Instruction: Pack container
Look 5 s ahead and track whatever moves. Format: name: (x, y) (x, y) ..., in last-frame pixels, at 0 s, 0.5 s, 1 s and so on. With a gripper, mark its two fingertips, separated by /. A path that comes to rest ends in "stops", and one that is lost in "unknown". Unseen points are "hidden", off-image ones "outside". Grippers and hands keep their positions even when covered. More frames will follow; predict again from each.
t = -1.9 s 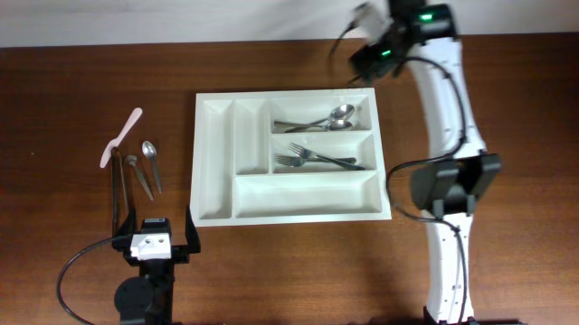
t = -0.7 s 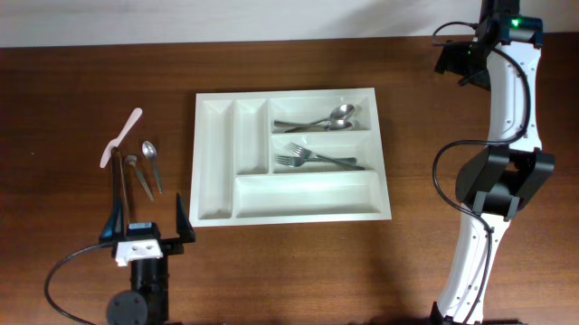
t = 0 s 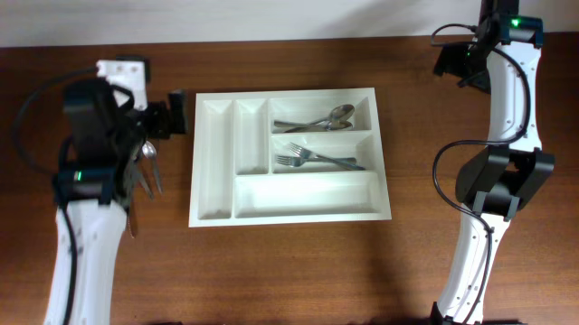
robot's left gripper: (135, 90)/(186, 93) (197, 121)/(231, 124) (156, 147)/(198, 140) (109, 176)/(150, 160) (92, 194)/(125, 175) (92, 197)/(120, 181) (103, 198)/(123, 188) (111, 194)/(115, 192) stops
robot's right gripper: (440, 73)/(479, 88) (439, 77)/(478, 91) (428, 77)/(468, 90) (421, 80)/(461, 92) (416, 81)/(456, 92) stops

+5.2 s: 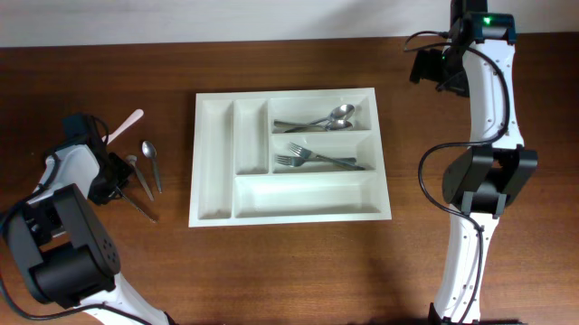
metal tongs: (119, 192) (110, 181) (144, 113) (201, 139) (258, 165) (288, 186) (293, 198) stops
robot's left gripper: (114, 193)/(117, 191) (105, 178)/(108, 176) (150, 109)/(153, 109) (258, 123)/(260, 126) (285, 166)/(286, 170) (291, 187)/(291, 190) (296, 172)/(298, 197) (264, 70)/(290, 105) (161, 86)/(204, 99) (114, 100)/(157, 107) (120, 101)/(156, 119)

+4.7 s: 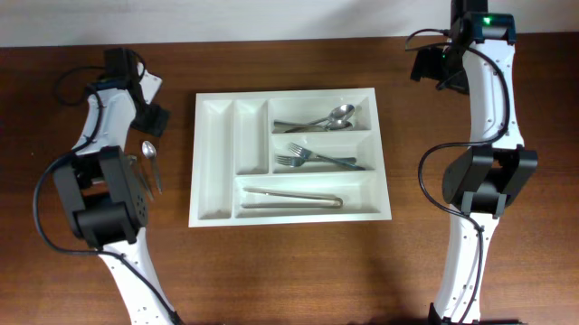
pale pink plastic knife: hidden hidden hidden hidden (119, 139) (125, 146) (128, 147) (127, 147) (127, 147) (124, 138) (121, 125)
robot's left gripper: (119, 112)/(157, 126) (115, 110)/(150, 128) (112, 136)/(145, 148) (103, 128)/(136, 138) (121, 132)/(148, 139) (129, 149)/(150, 153) (129, 147)/(142, 149) (130, 144)/(134, 145) (131, 144)/(133, 145) (129, 139)/(131, 139) (122, 120)/(125, 121)
robot's right gripper: (417, 79)/(457, 90) (417, 83)/(457, 94) (417, 83)/(457, 94) (417, 87)/(457, 98) stops

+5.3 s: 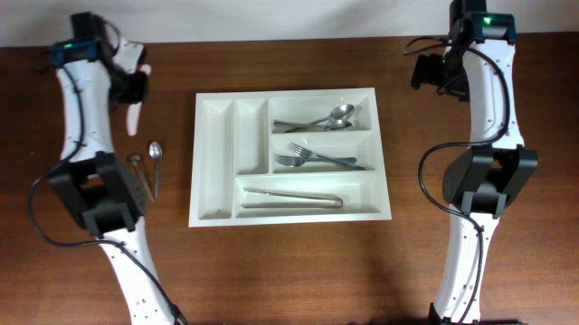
pale pink plastic knife: (137, 100) (195, 114) (247, 128) (251, 139) (252, 144) stops
robot's left gripper: (142, 96)/(145, 96) (225, 103)/(228, 104) (248, 125)/(251, 125) (242, 121)/(257, 119) (187, 116)/(215, 110) (147, 122)/(176, 113) (139, 137)/(167, 131) (139, 147)/(166, 143) (141, 147)/(167, 143) (148, 151)/(162, 150) (155, 152)/(155, 152)
robot's right gripper: (417, 87)/(457, 98) (417, 81)/(457, 92) (417, 77)/(457, 87) stops

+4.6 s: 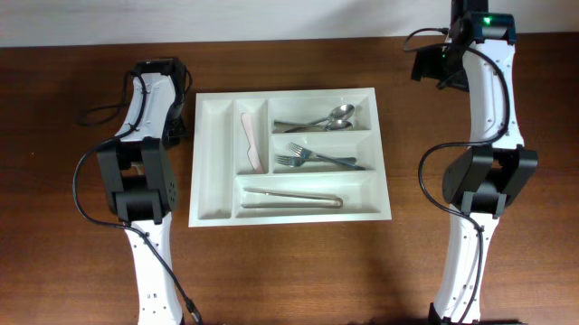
robot's left gripper: (150, 152)/(160, 150) (154, 152)/(154, 152) (153, 143)/(153, 143) (178, 101)/(178, 101) (230, 110)/(230, 110) (221, 127)/(233, 122) (204, 98)/(217, 92) (148, 90)/(165, 83) (120, 136)/(137, 129) (126, 129)/(143, 122) (129, 133)/(145, 126)
robot's right gripper: (417, 78)/(457, 87) (417, 78)/(457, 87) (417, 77)/(457, 86) (417, 75)/(458, 84) (417, 74)/(458, 83) (418, 74)/(458, 83) (423, 74)/(464, 84) (423, 74)/(464, 84) (423, 71)/(464, 81) (424, 63)/(464, 74) (424, 63)/(464, 74)

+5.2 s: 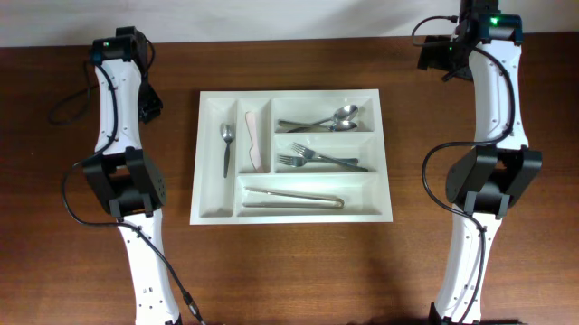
robot's left gripper: (129, 129)/(146, 123) (133, 143)/(150, 139) (132, 149)/(150, 145) (126, 141)/(144, 136) (95, 135)/(114, 128) (112, 155)/(130, 148) (139, 170)/(155, 164) (138, 170)/(154, 163) (132, 169)/(148, 162) (131, 169)/(147, 162) (133, 171)/(142, 168)

